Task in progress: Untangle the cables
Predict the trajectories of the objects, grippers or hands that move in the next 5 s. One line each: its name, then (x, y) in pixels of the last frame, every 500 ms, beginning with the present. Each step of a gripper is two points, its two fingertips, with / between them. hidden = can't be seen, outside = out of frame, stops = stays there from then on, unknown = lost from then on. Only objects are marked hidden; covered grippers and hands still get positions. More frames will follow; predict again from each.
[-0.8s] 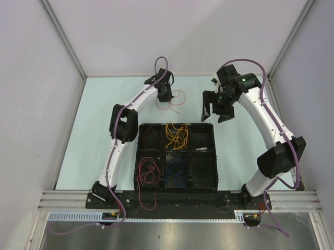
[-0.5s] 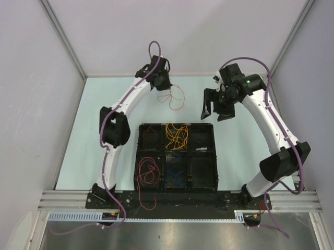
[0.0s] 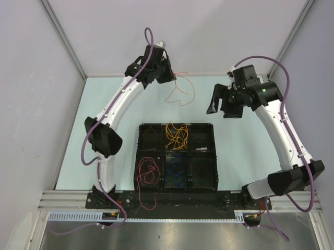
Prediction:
thin orange cable: (181, 90) (190, 96) (206, 109) (207, 131) (208, 140) (208, 143) stops
robot's left gripper: (176, 78)/(176, 78) (187, 83)/(187, 83) (206, 100)/(206, 100) (202, 125)/(202, 125) (210, 128)/(210, 128) (201, 138)/(201, 138) (202, 134)/(202, 134) (196, 132)/(203, 131) (194, 118)/(202, 117) (188, 118)/(196, 118) (184, 119)/(192, 119)
robot's right gripper: (208, 112)/(224, 116) (224, 108)/(239, 115) (227, 110)/(242, 117) (227, 114)/(242, 122) (226, 116)/(241, 124) (225, 116)/(240, 124) (224, 116)/(239, 124) (225, 120)/(239, 128) (220, 136)/(231, 143) (214, 142)/(220, 145) (215, 144)/(215, 144)

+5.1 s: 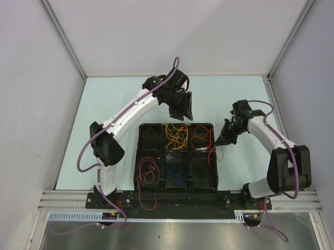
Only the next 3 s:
thin orange cable: (208, 143) (205, 139) (203, 135) stops
robot's left gripper: (183, 119)/(191, 119) (181, 119)/(189, 119) (176, 121)/(184, 120) (171, 120)/(178, 119) (169, 118)/(176, 117) (170, 114)/(179, 113) (166, 115)/(177, 113)
robot's right gripper: (215, 144)/(215, 144) (213, 131)/(213, 131) (190, 123)/(190, 123) (189, 121)/(189, 121) (200, 128)/(200, 128) (199, 131)/(205, 134) (192, 115)/(206, 120)

